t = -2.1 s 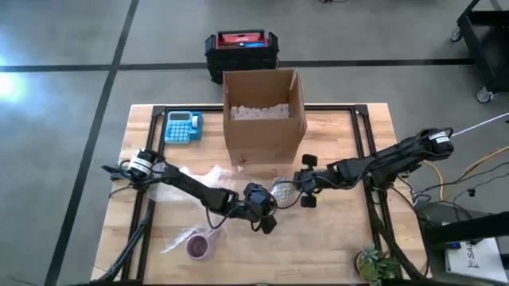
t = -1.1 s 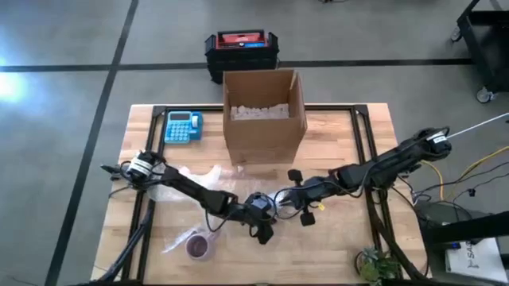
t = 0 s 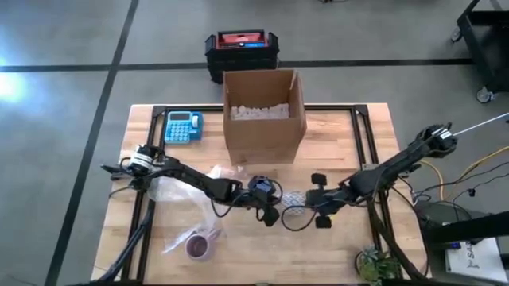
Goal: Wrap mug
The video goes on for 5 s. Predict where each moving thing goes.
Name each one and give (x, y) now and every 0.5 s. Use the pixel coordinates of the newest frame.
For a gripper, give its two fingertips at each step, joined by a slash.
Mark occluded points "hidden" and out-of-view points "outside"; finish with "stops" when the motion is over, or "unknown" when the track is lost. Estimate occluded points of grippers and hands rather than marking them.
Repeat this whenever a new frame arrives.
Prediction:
clear bubble wrap sheet: (289, 207) (291, 209) (293, 211) (319, 226) (322, 227) (318, 234) (316, 235) (314, 236) (303, 232) (285, 224) (274, 221)
right gripper: (302, 200)/(303, 203) (303, 203)/(304, 206) (304, 205)/(305, 208) (332, 223)/(333, 226) (330, 220)/(332, 224) (321, 224)/(324, 230) (321, 229)/(324, 234) (322, 234)/(324, 238) (311, 223)/(313, 227) (293, 202)/(294, 205) (282, 199)/(283, 202)

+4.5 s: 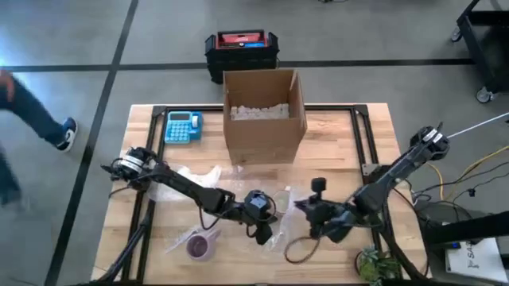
clear bubble wrap sheet: (285, 224) (274, 221) (265, 219) (269, 218) (274, 214) (273, 216) (272, 218) (276, 216) (279, 215) stops
right gripper: (293, 202)/(294, 205) (282, 199)/(283, 202) (275, 195)/(276, 199) (282, 191)/(283, 194) (290, 188)/(291, 191) (282, 196)/(283, 199) (274, 203)/(275, 207) (284, 197)/(285, 205) (293, 190)/(295, 203) (302, 182)/(303, 199) (304, 182)/(303, 199)

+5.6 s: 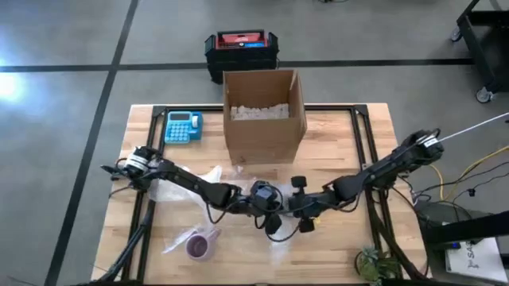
right gripper: (280, 199)/(282, 214) (281, 200)/(283, 214) (282, 206)/(282, 210) (287, 198)/(289, 202) (287, 197)/(289, 200) (288, 200)/(289, 204) (289, 203)/(289, 207) (283, 207)/(284, 211) (279, 209)/(279, 213) (279, 210)/(280, 214) (282, 210)/(284, 215)

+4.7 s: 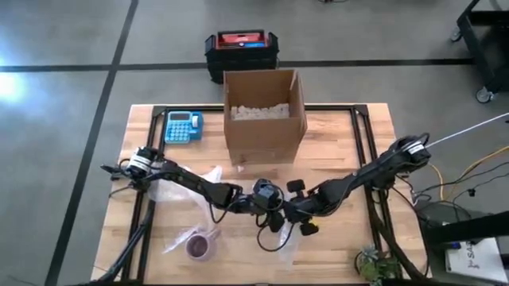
right gripper: (279, 211)/(280, 214) (286, 211)/(290, 220) (284, 212)/(287, 219) (283, 209)/(284, 213) (285, 209)/(287, 213) (286, 210)/(287, 214) (284, 209)/(285, 213) (283, 207)/(284, 211) (284, 206)/(286, 210) (285, 204)/(287, 208) (290, 199)/(295, 212)

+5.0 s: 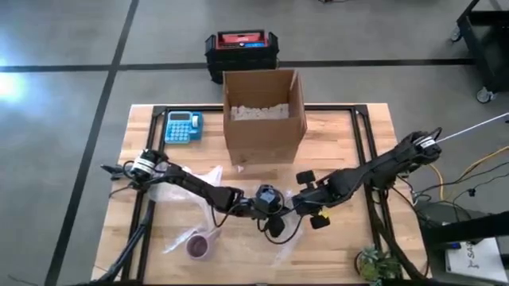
clear bubble wrap sheet: (273, 222) (270, 222) (270, 222) (270, 222) (271, 222) (271, 222) (272, 222) (274, 218) (277, 215) (283, 217) (284, 218)
left gripper: (285, 205)/(287, 209) (285, 204)/(287, 208) (285, 204)/(287, 208) (285, 204)/(287, 208) (271, 195)/(275, 209) (253, 197)/(251, 215) (252, 204)/(248, 219) (260, 201)/(259, 209) (270, 198)/(272, 201) (285, 197)/(286, 201) (291, 198)/(293, 201)
right gripper: (290, 199)/(295, 212) (279, 205)/(285, 218) (282, 207)/(287, 219) (282, 208)/(287, 221) (313, 206)/(316, 217) (317, 209)/(318, 215) (314, 209)/(316, 213) (313, 208)/(314, 212) (309, 209)/(311, 213) (304, 212)/(305, 218) (296, 210)/(298, 220)

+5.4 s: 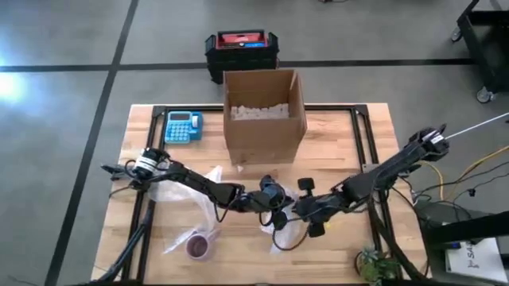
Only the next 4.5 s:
clear bubble wrap sheet: (284, 218) (287, 215) (288, 215) (289, 215) (290, 214) stops
right gripper: (289, 206)/(292, 219) (286, 211)/(288, 215) (287, 211)/(289, 215) (288, 210)/(290, 214) (289, 211)/(291, 215) (291, 212)/(293, 217) (290, 204)/(291, 209) (290, 204)/(292, 209) (290, 211)/(293, 216) (290, 217)/(293, 222)

